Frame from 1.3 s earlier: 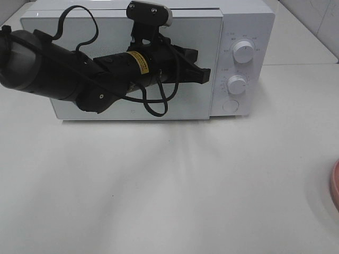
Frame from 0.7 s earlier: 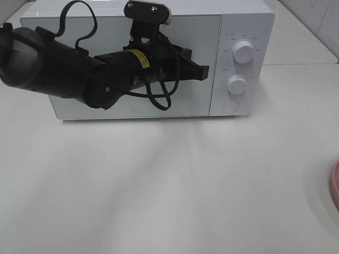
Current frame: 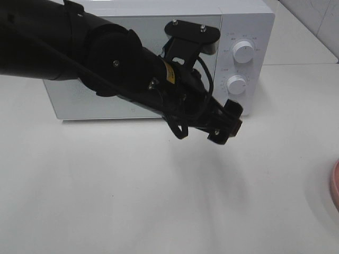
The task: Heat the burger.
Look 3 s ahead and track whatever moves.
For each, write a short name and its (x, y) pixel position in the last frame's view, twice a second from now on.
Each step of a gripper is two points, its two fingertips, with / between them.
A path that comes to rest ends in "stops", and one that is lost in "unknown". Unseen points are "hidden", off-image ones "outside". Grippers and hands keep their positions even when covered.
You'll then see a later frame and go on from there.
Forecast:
black robot gripper: (223, 141)/(240, 111) (128, 139)/(164, 127) (32, 138)/(88, 143) outside outside outside outside

